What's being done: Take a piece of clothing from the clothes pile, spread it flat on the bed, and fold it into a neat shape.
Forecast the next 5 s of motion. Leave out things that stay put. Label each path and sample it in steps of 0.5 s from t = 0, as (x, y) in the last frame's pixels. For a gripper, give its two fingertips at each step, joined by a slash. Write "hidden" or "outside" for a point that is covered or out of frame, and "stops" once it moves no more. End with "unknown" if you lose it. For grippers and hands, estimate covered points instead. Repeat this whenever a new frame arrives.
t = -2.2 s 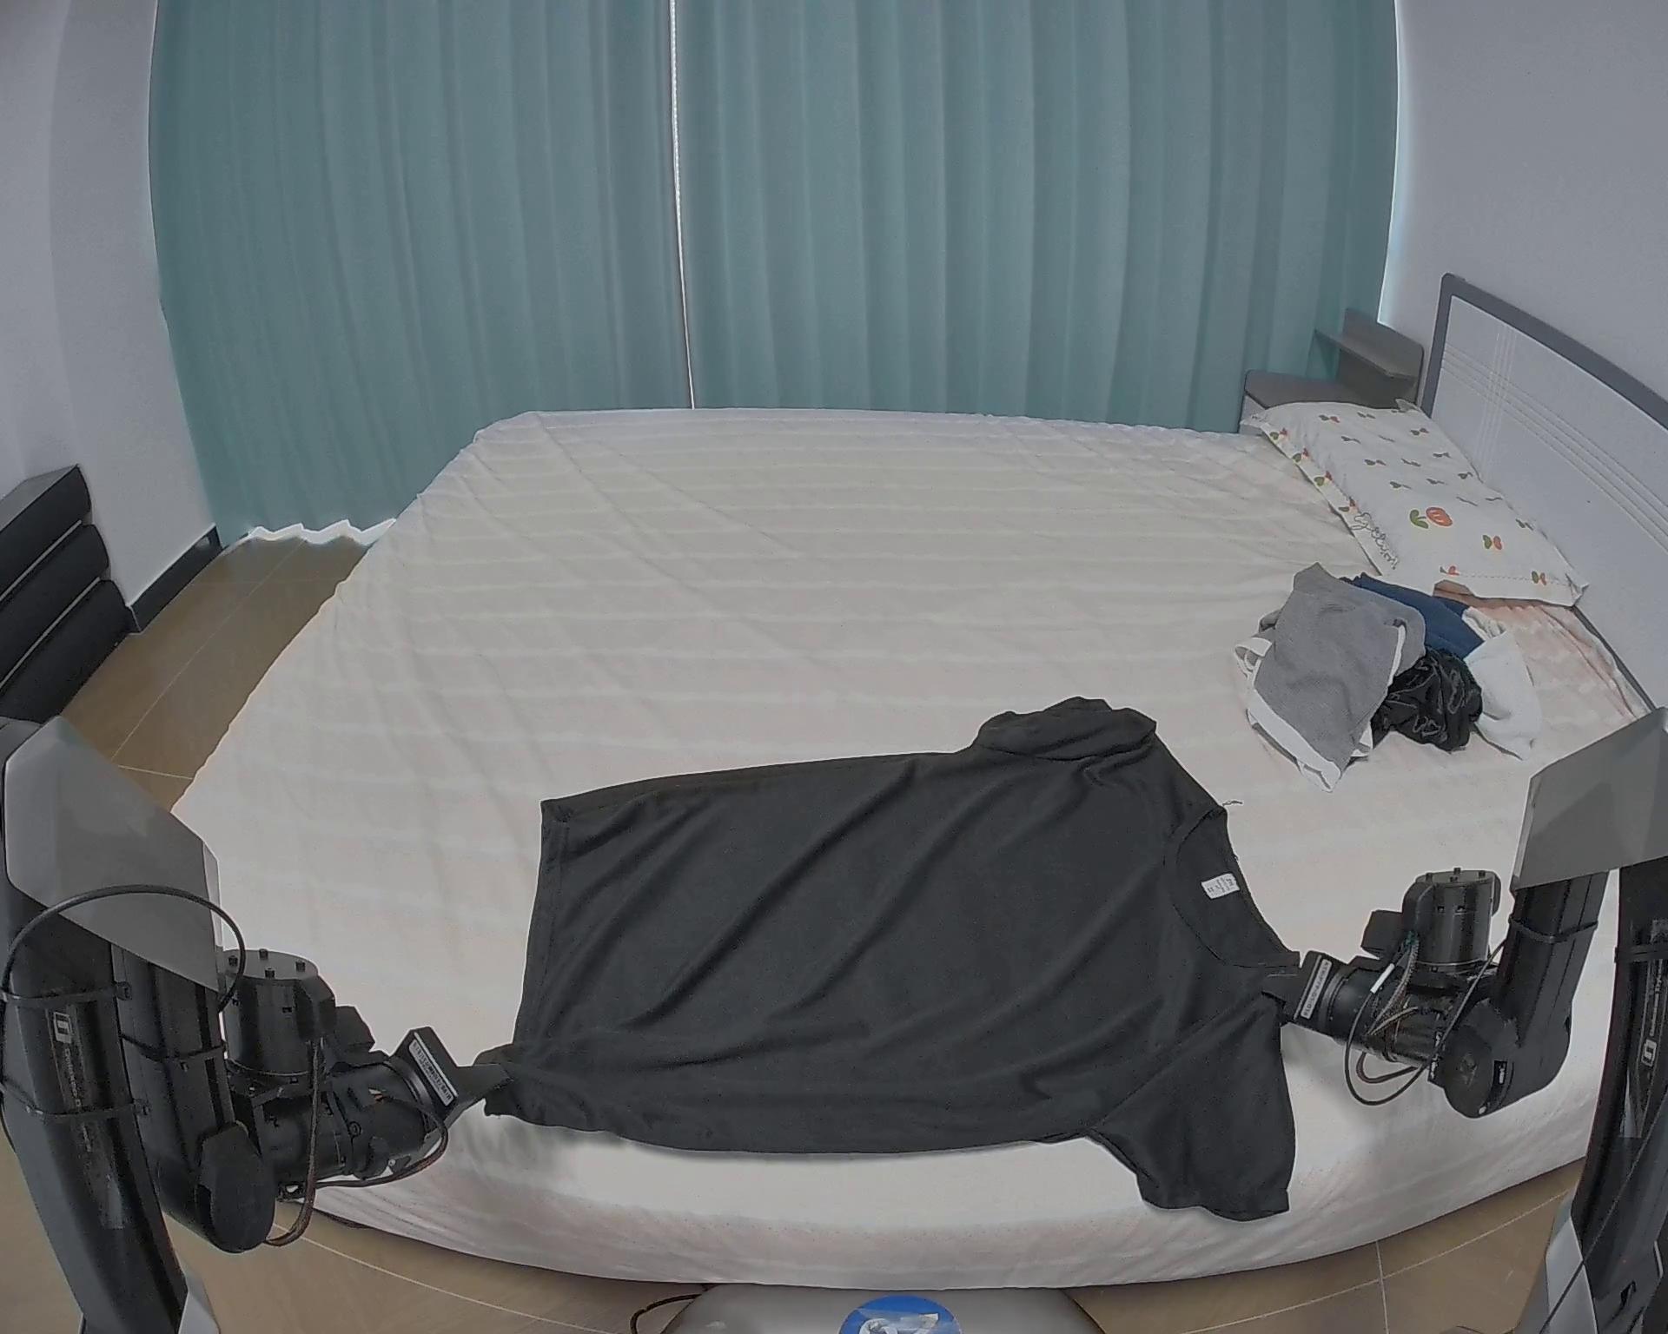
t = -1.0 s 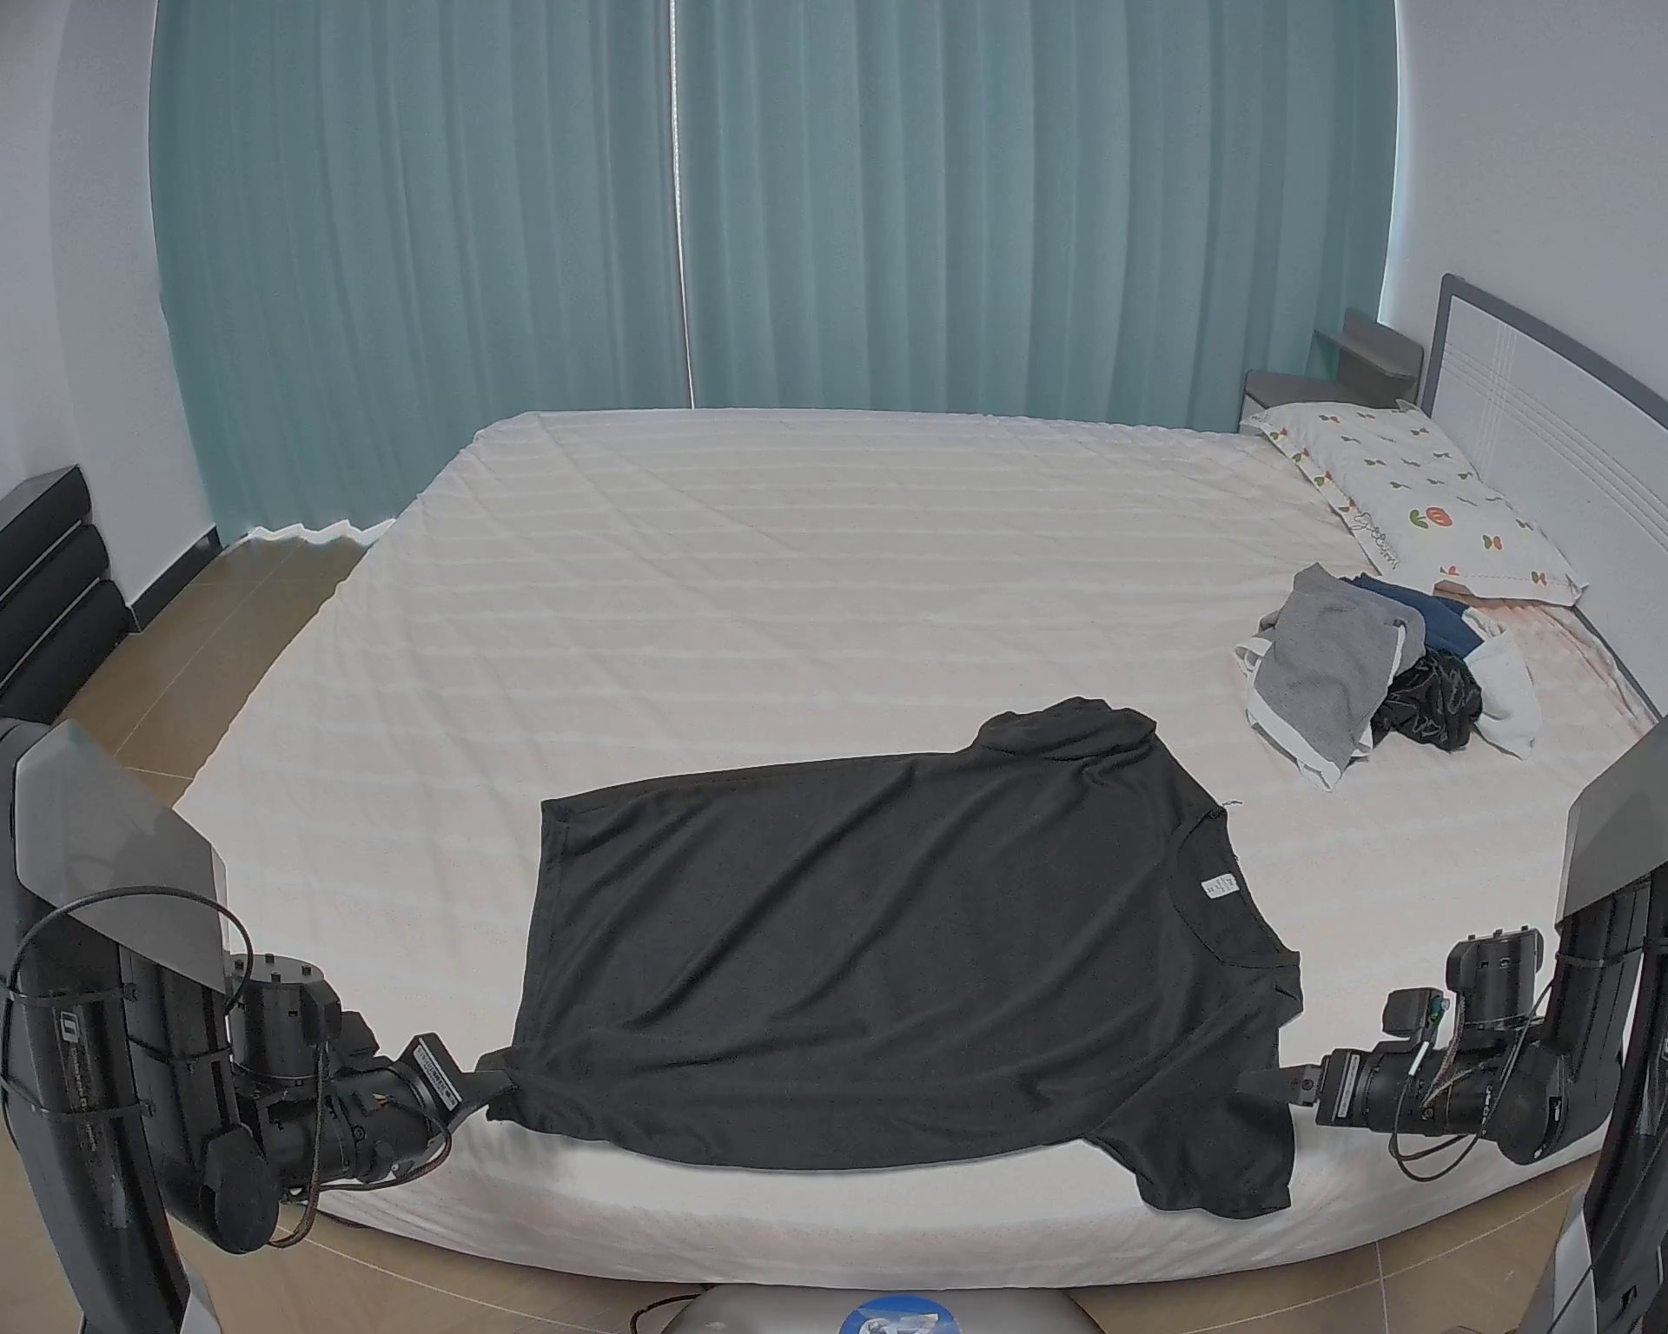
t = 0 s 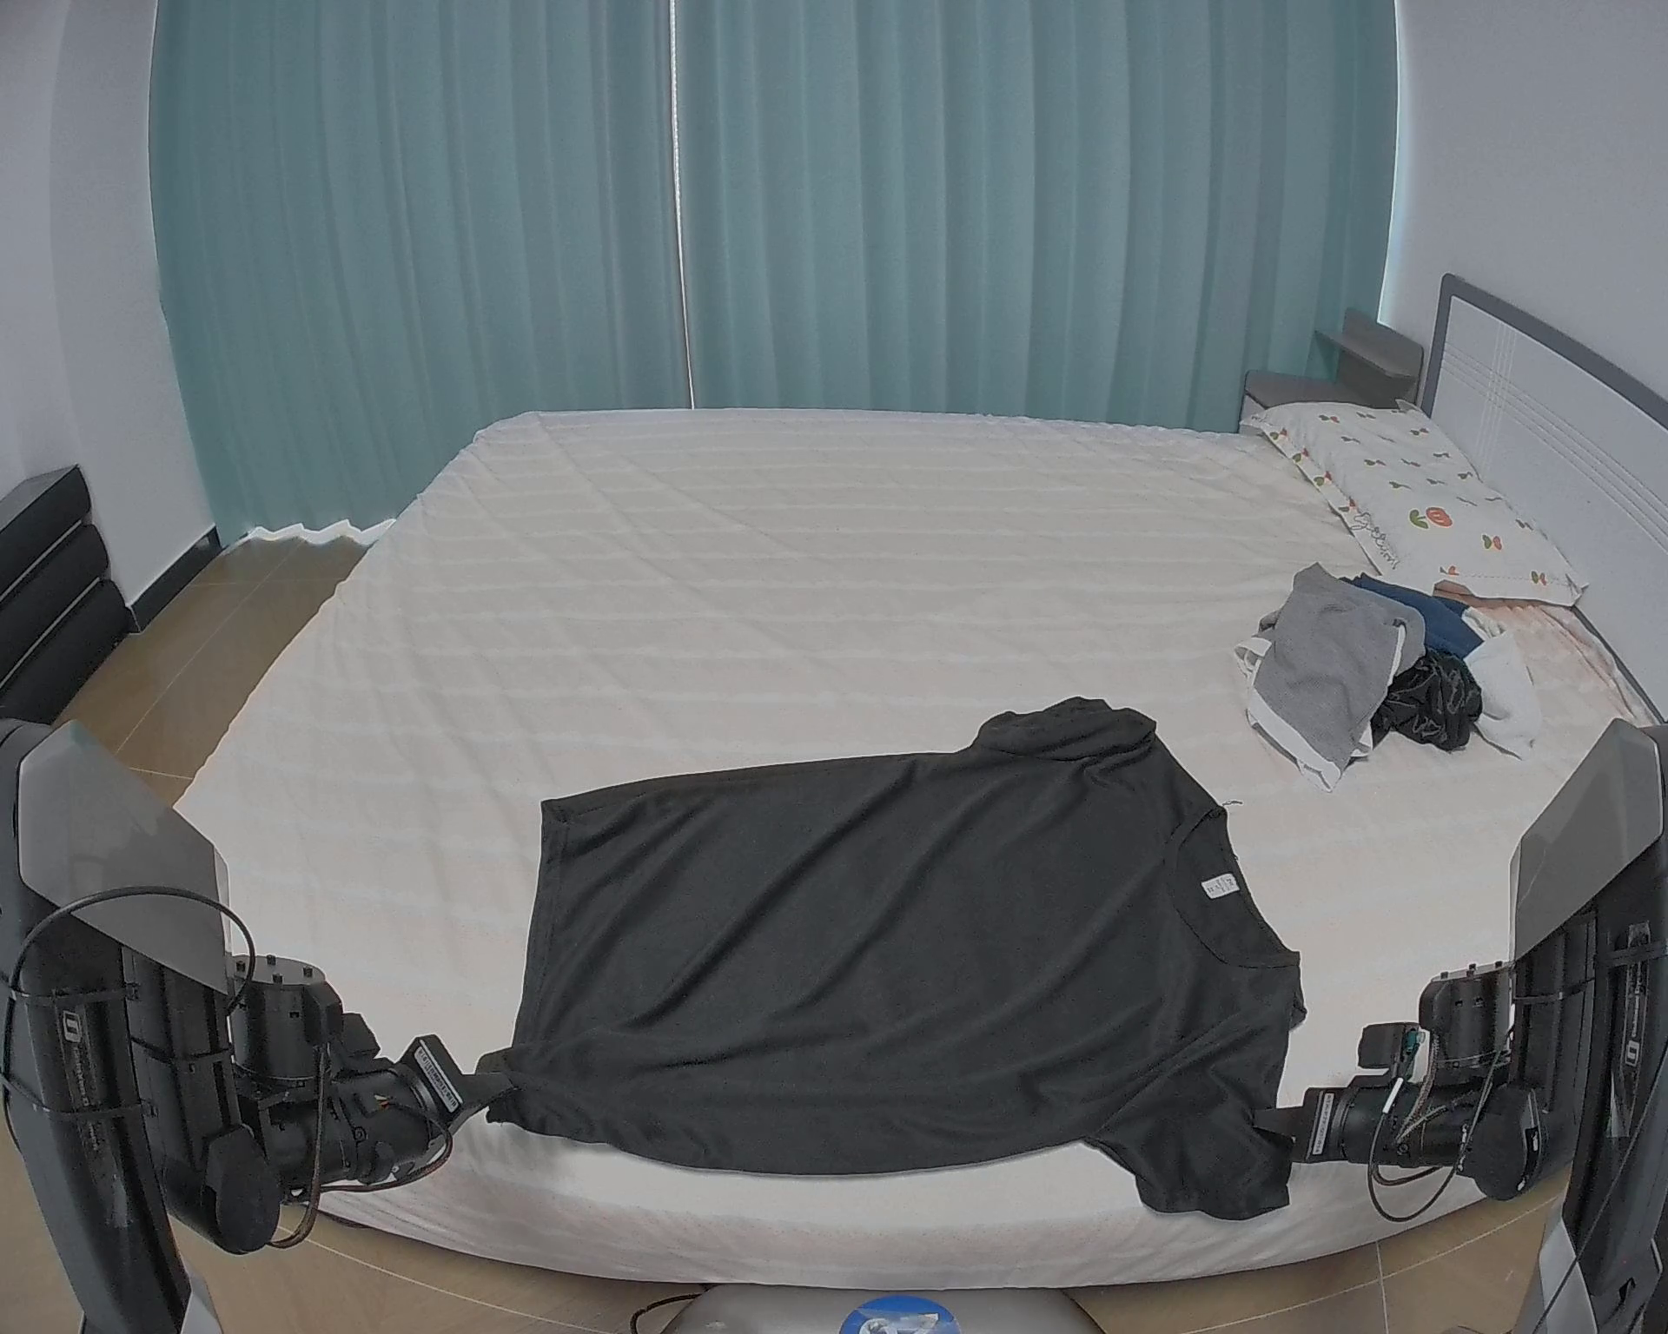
black T-shirt: (920, 967) (927, 967) (926, 977) (920, 1006) (918, 1032) (912, 1045) (917, 1009) (916, 970) (910, 974) (907, 969) (915, 985)
robot's left gripper: (504, 1085)/(508, 1081) (495, 1082)/(498, 1078) (469, 1104)/(474, 1101) (456, 1165)/(462, 1164) (437, 1212)/(443, 1212) (422, 1237)/(429, 1238) (425, 1129)/(431, 1127) (422, 1015)/(426, 1011) (442, 1024)/(446, 1020) (452, 1006)/(456, 1002) (434, 1061)/(439, 1058)
robot's right gripper: (1263, 1112)/(1267, 1112) (1301, 1137)/(1305, 1138) (1327, 1166)/(1331, 1165) (1340, 1206)/(1345, 1205) (1352, 1234)/(1356, 1232) (1361, 1249)/(1366, 1247) (1370, 1132)/(1375, 1131) (1371, 1014)/(1374, 1014) (1336, 1007)/(1340, 1008) (1329, 974)/(1333, 975) (1365, 1034)/(1369, 1035)

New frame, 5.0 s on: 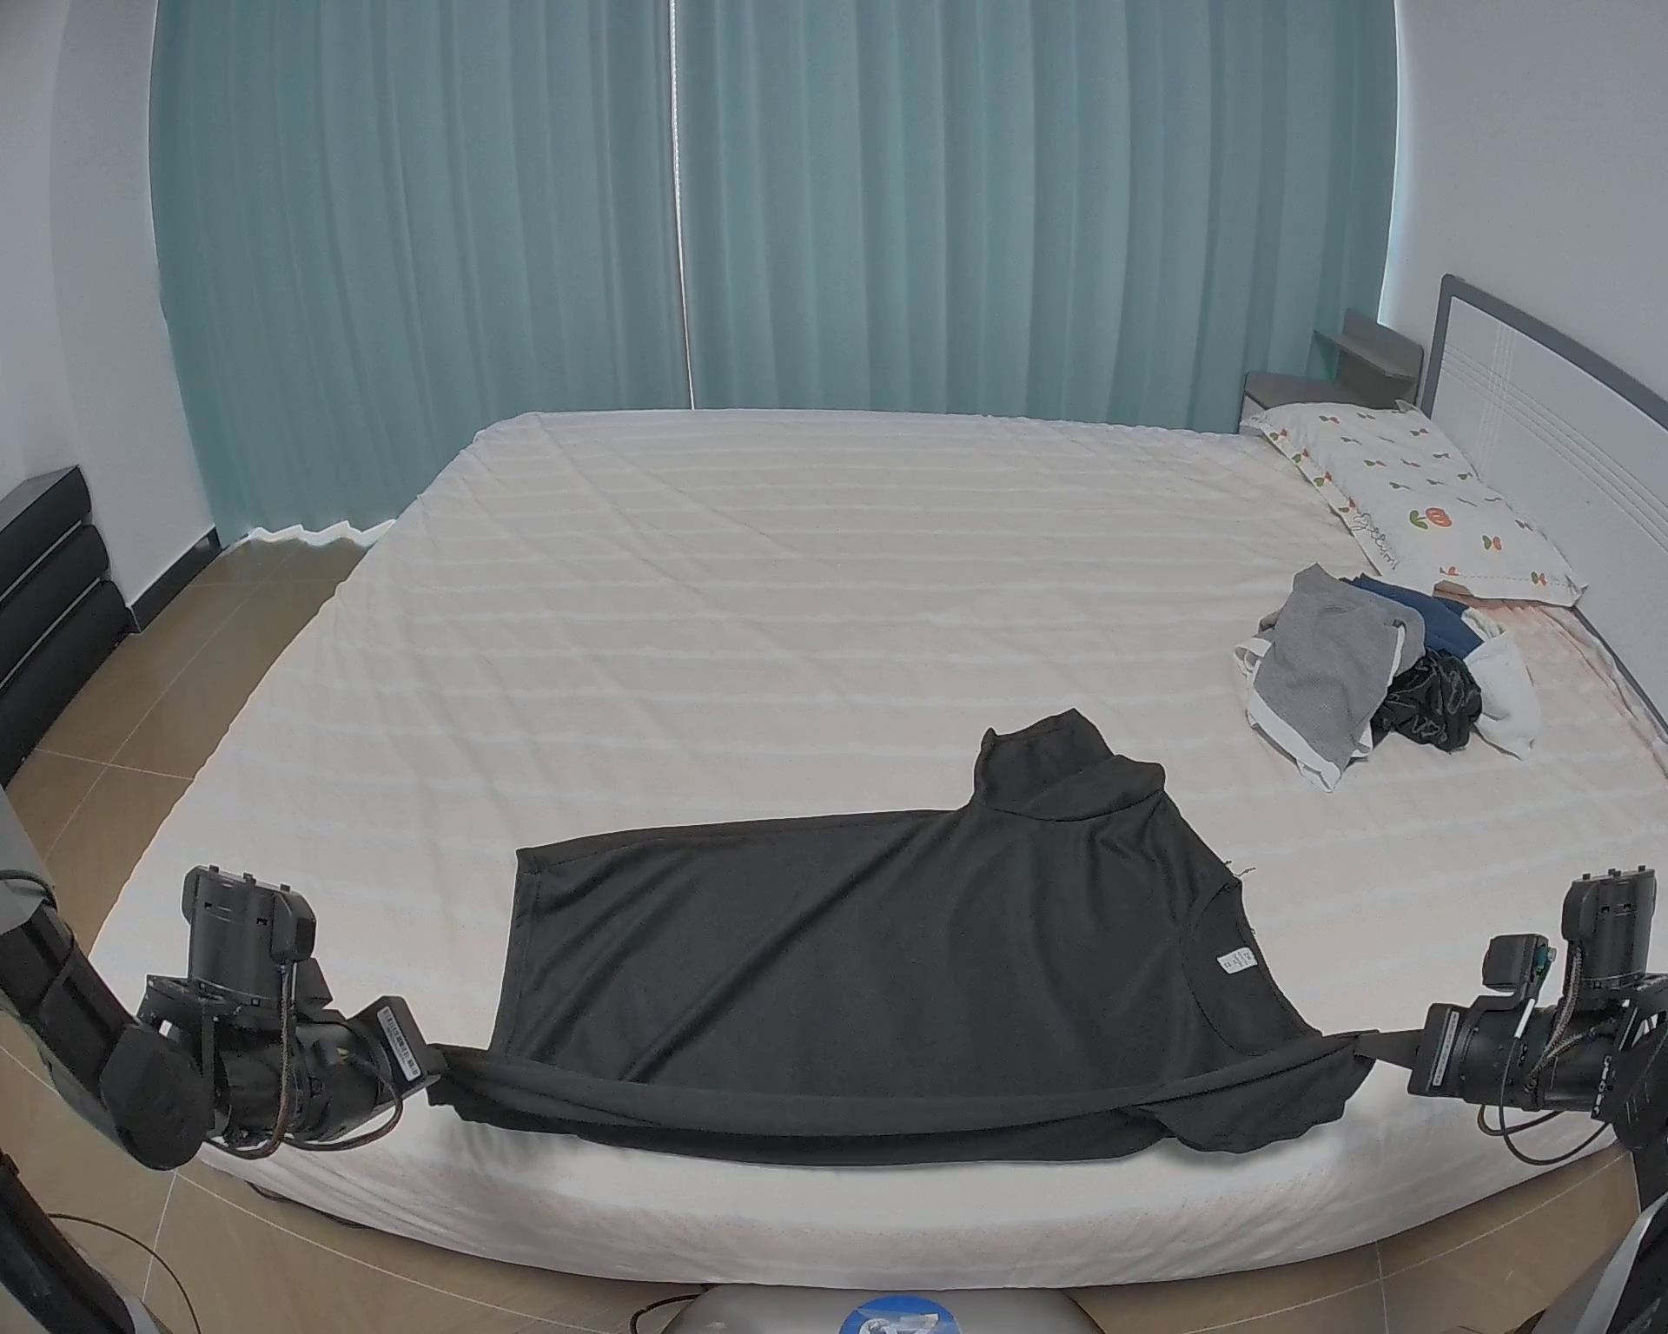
robot's left gripper: (434, 1061)/(439, 1058) (424, 1111)/(430, 1109) (455, 1043)/(460, 1040) (486, 1021)/(491, 1017) (495, 1018)/(500, 1013) (501, 996)/(505, 991) (495, 1000)/(508, 984) (461, 1032)/(530, 951) (460, 995)/(535, 908) (523, 1054)/(609, 980) (541, 1025)/(623, 951)
robot's right gripper: (1365, 1034)/(1369, 1035) (1369, 1061)/(1373, 1061) (1338, 1021)/(1342, 1021) (1299, 1001)/(1303, 1001) (1286, 989)/(1290, 990) (1276, 977)/(1280, 978) (1260, 986)/(1265, 988) (1251, 935)/(1325, 979) (1301, 934)/(1367, 1000) (1286, 969)/(1352, 1032) (1280, 975)/(1347, 1037)

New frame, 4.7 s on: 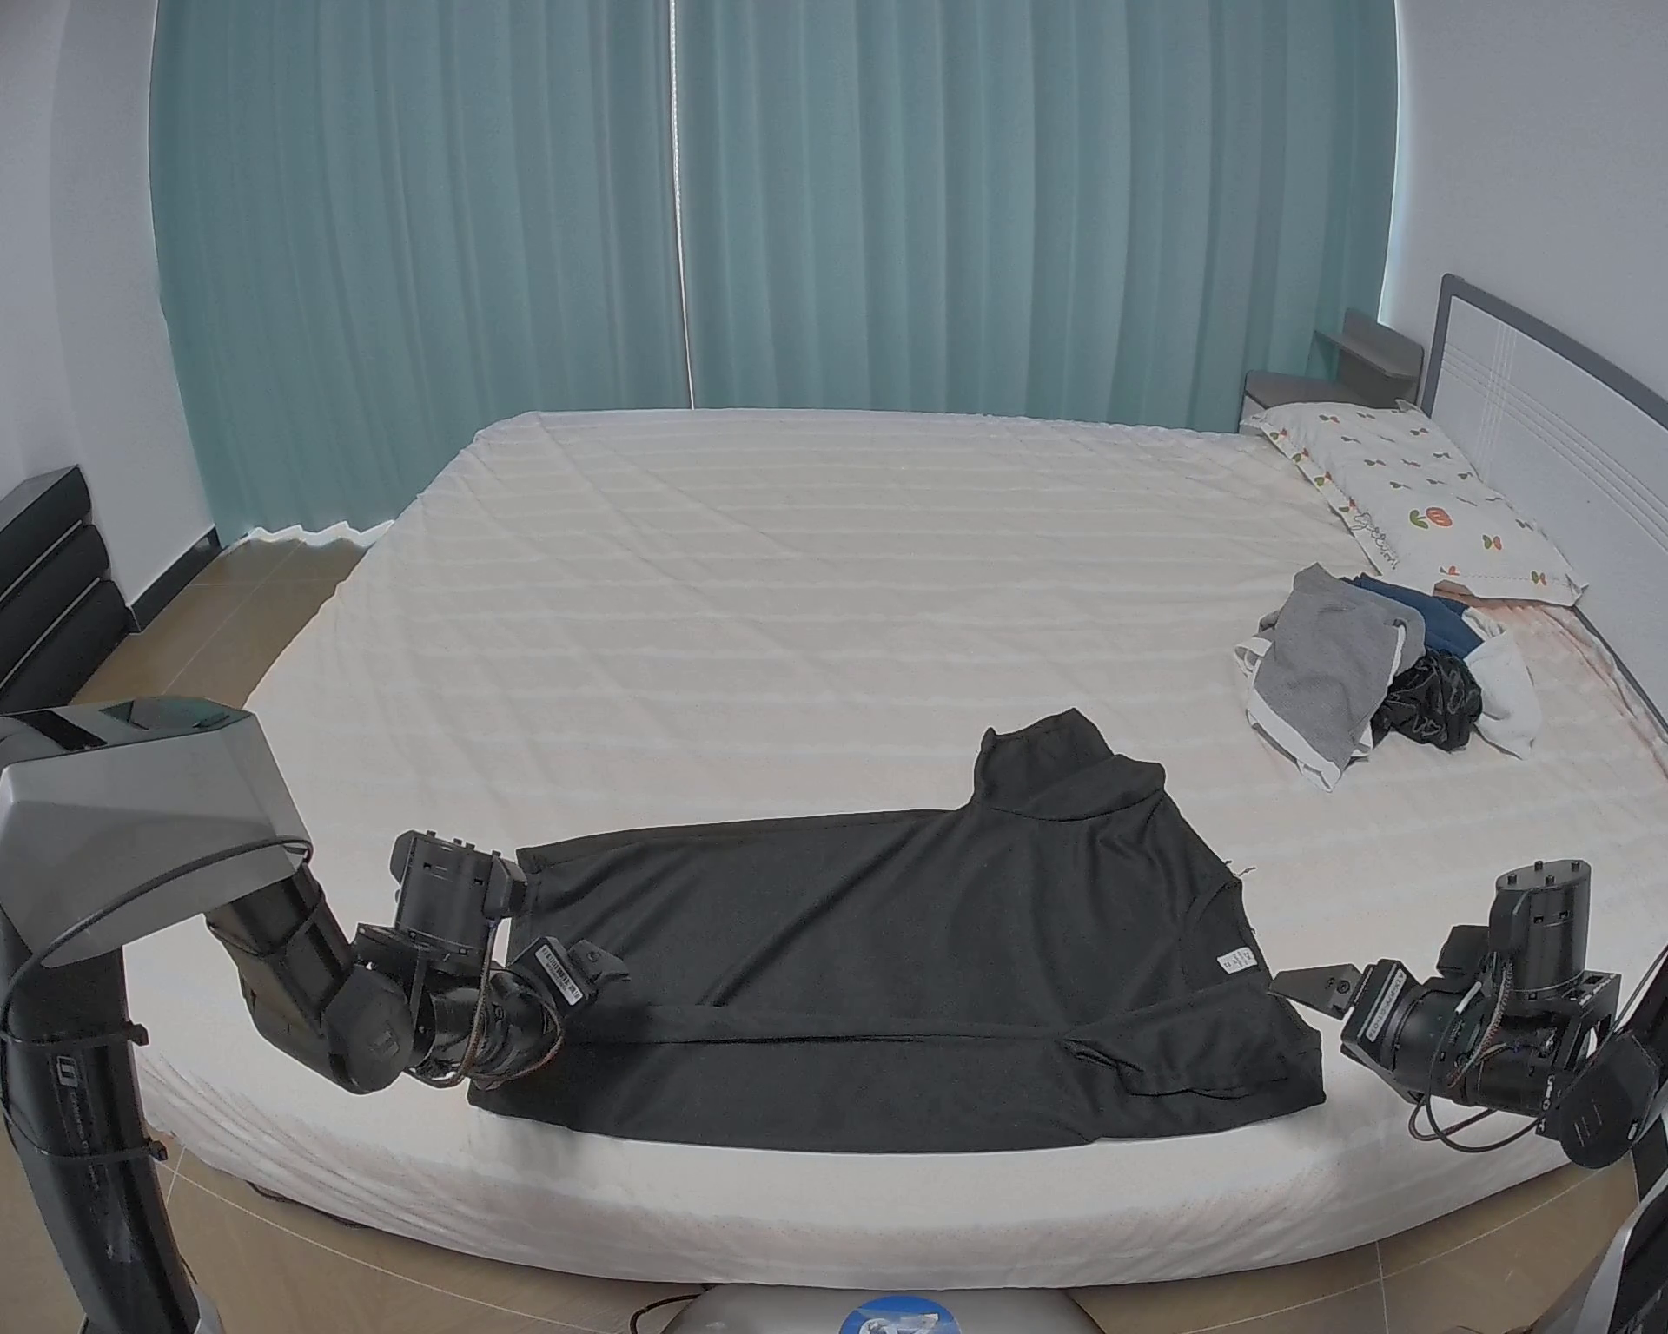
robot's left gripper: (534, 1044)/(620, 971) (536, 1011)/(610, 931) (516, 999)/(585, 914) (519, 968)/(576, 874) (516, 986)/(572, 915) (522, 948)/(526, 943) (516, 956)/(519, 951) (512, 960)/(516, 955) (513, 963)/(517, 958) (512, 963)/(516, 958) (492, 952)/(496, 947)
robot's right gripper: (1281, 976)/(1349, 1038) (1277, 978)/(1345, 1039) (1276, 985)/(1345, 1046) (1276, 986)/(1344, 1047) (1276, 987)/(1344, 1048) (1276, 980)/(1343, 1041) (1276, 957)/(1341, 1016) (1223, 950)/(1303, 982) (1188, 950)/(1267, 977) (1221, 964)/(1225, 965) (1252, 910)/(1255, 912)

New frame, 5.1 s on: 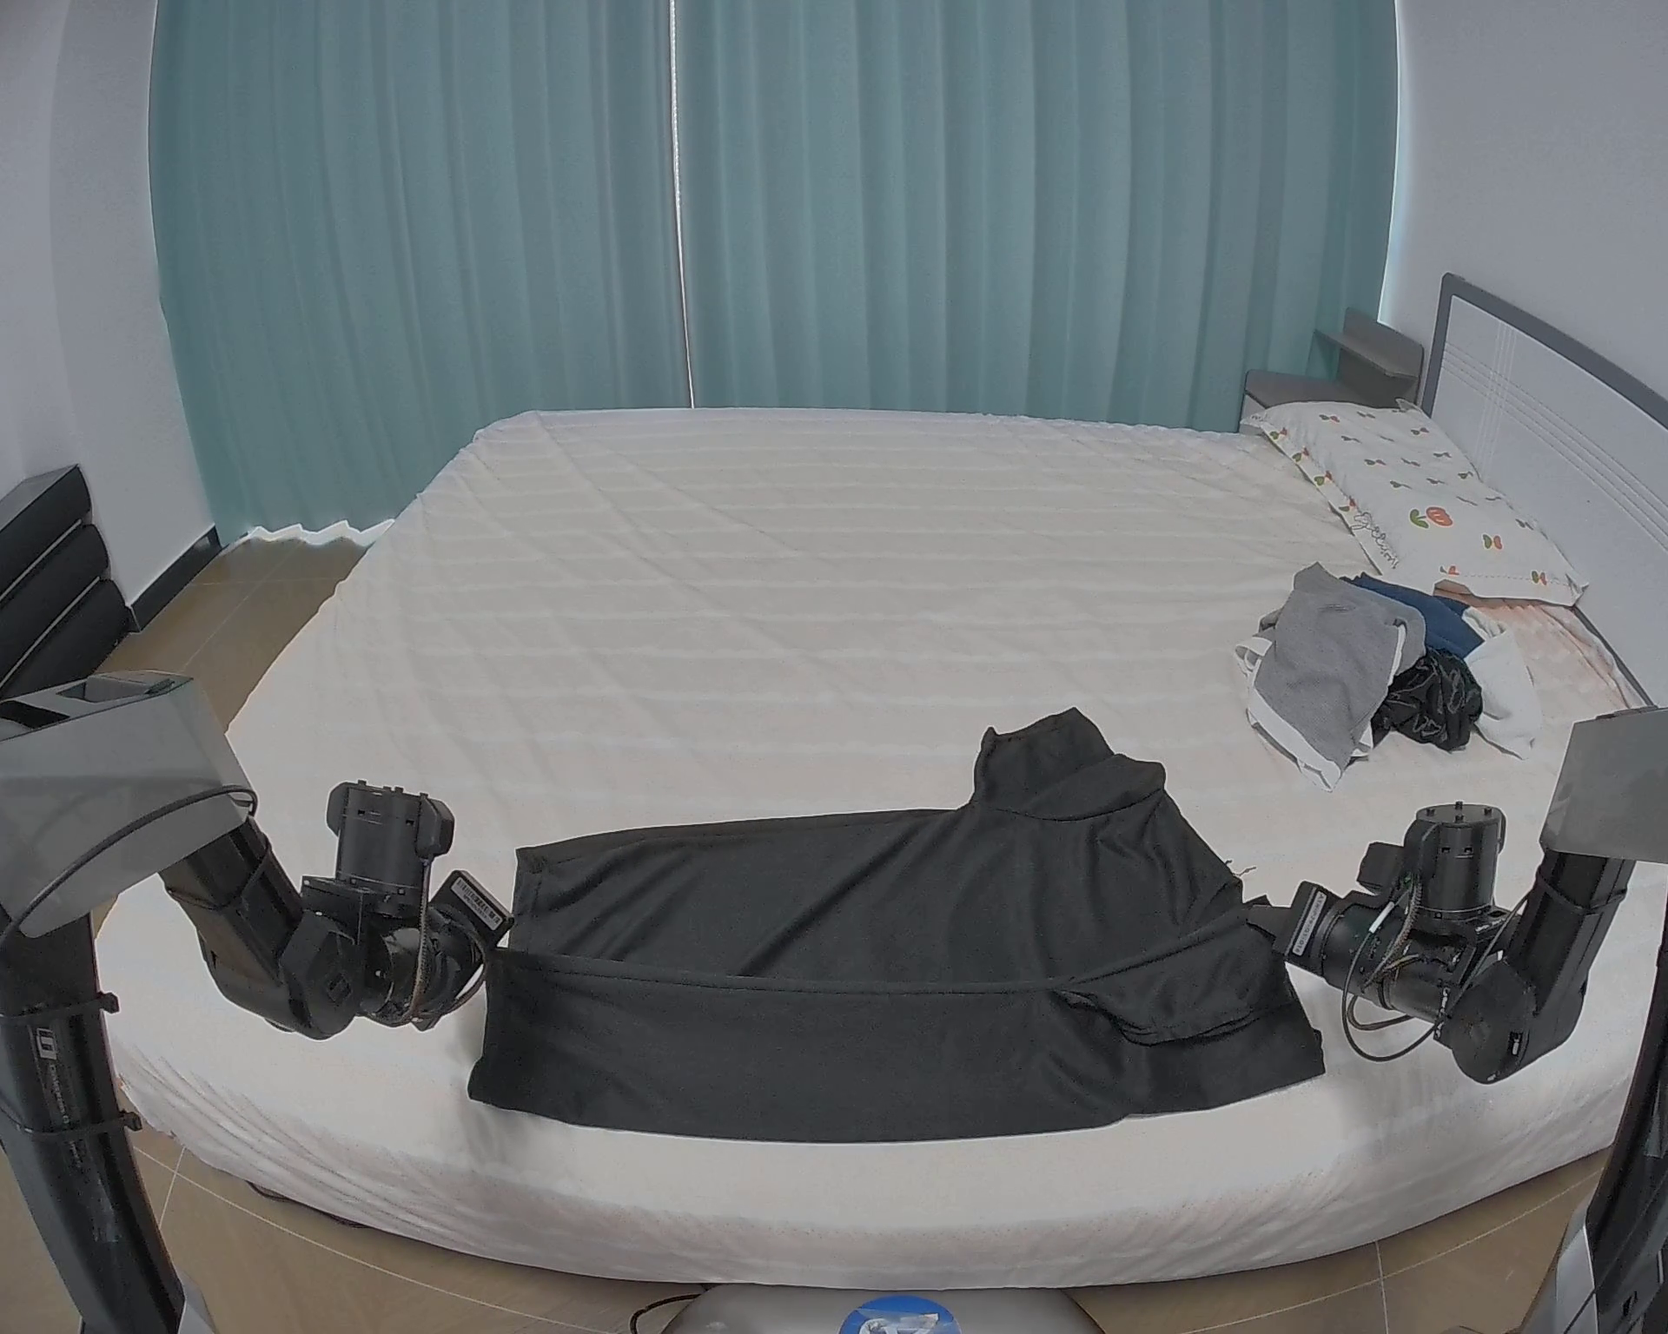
black T-shirt: (907, 964) (907, 961) (907, 961) (907, 961) (907, 961) (907, 961) (907, 943) (907, 921) stops
robot's left gripper: (483, 944)/(487, 939) (473, 955)/(478, 950) (490, 953)/(495, 948) (500, 961)/(512, 948) (447, 997)/(512, 914) (447, 1061)/(529, 991) (468, 1110)/(551, 1039) (487, 1071)/(566, 997) (513, 1036)/(517, 1032) (490, 1034)/(495, 1030) (491, 1030)/(495, 1026)
robot's right gripper: (1259, 906)/(1263, 908) (1259, 897)/(1262, 899) (1235, 898)/(1239, 900) (1204, 910)/(1241, 928) (1214, 901)/(1287, 939) (1266, 960)/(1335, 1023) (1261, 1009)/(1329, 1073) (1252, 980)/(1313, 1050) (1233, 996)/(1296, 1064) (1211, 1000)/(1278, 1066) (1194, 989)/(1262, 1055)

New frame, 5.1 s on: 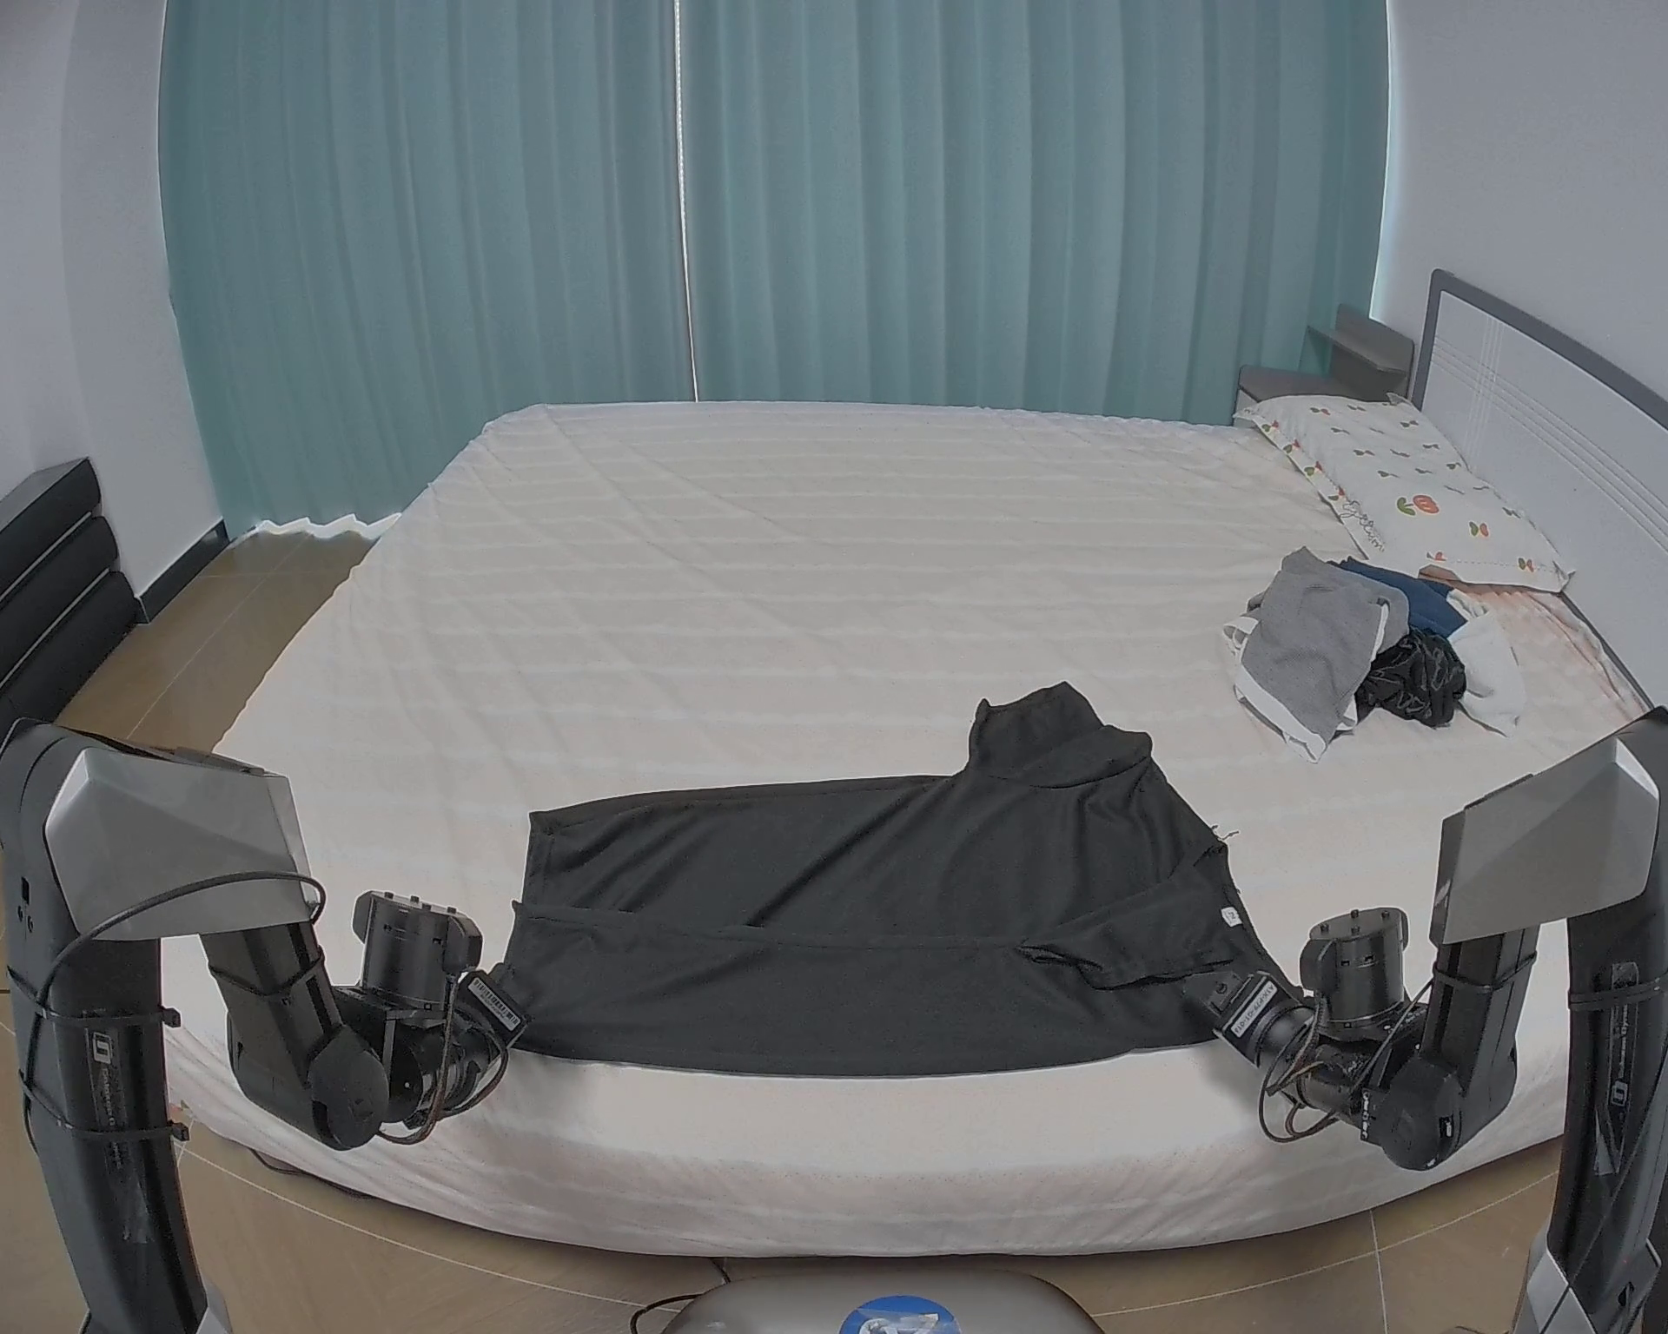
robot's left gripper: (491, 1030)/(495, 1026) (491, 1028)/(495, 1024) (476, 1032)/(480, 1027) (457, 1067)/(493, 1032) (432, 1073)/(492, 987) (423, 1057)/(475, 966) stops
robot's right gripper: (1197, 978)/(1264, 1045) (1240, 1010)/(1244, 1013) (1257, 1027)/(1261, 1030) (1239, 1032)/(1274, 1060) (1209, 965)/(1266, 1042) (1129, 958)/(1188, 1034) (1110, 948)/(1170, 1024) (1143, 995)/(1146, 999) (1156, 1005)/(1159, 1009) (1166, 1009)/(1170, 1013) (1175, 1026)/(1179, 1030)

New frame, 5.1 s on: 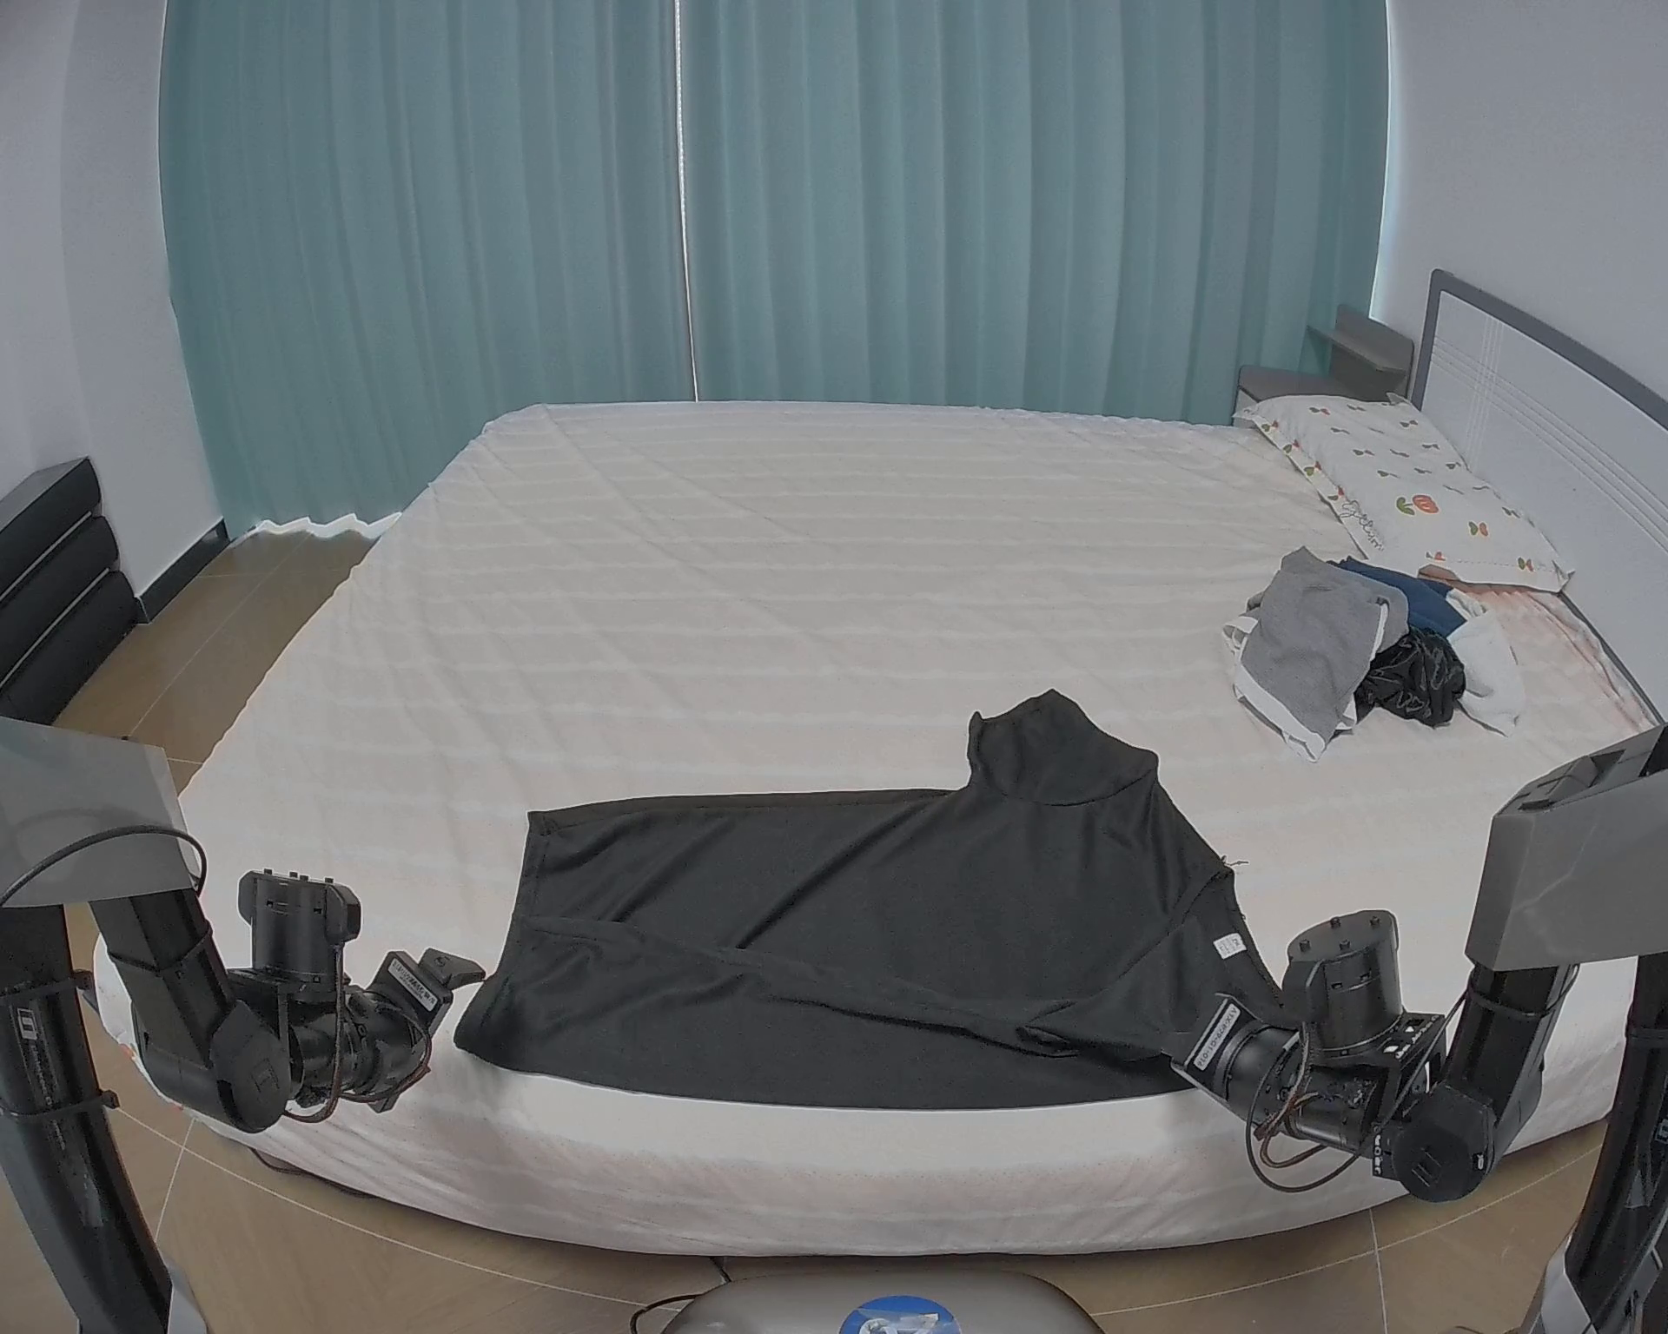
robot's right gripper: (1173, 1034)/(1178, 1037) (1178, 961)/(1256, 1021) (1182, 935)/(1255, 988) (1156, 923)/(1225, 968) (1200, 940)/(1204, 943) (1230, 928)/(1234, 932) (1168, 893)/(1232, 943) (1146, 915)/(1173, 932) (1196, 907)/(1199, 910) (1232, 898)/(1236, 901) (1204, 877)/(1263, 928)

